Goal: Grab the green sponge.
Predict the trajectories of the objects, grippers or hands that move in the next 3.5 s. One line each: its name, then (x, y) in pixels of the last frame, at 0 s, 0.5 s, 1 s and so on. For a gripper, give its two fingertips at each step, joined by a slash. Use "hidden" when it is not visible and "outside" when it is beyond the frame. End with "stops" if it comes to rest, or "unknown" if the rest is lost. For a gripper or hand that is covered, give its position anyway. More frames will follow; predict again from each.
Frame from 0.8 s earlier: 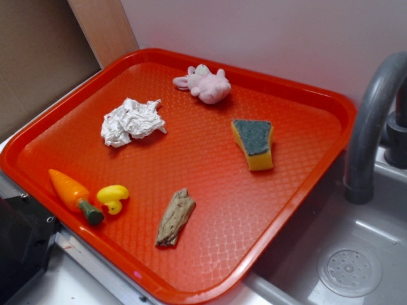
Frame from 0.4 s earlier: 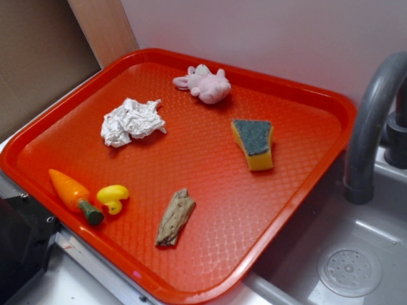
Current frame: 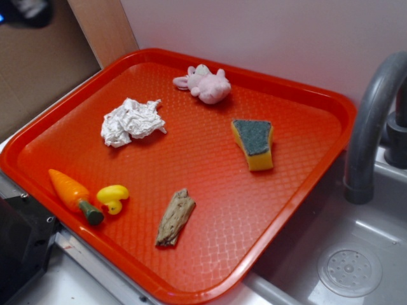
green and yellow sponge: (254, 144) (254, 144) (254, 144) (254, 144) (259, 142) (246, 140) (222, 119) (203, 98)
robot's right gripper: (7, 8)/(38, 9) (116, 48)/(186, 24) (189, 72)/(254, 51) (240, 125)/(303, 115) (256, 147)/(317, 142) (240, 148)/(284, 144) (239, 147)/(271, 146) (193, 89)/(226, 90)

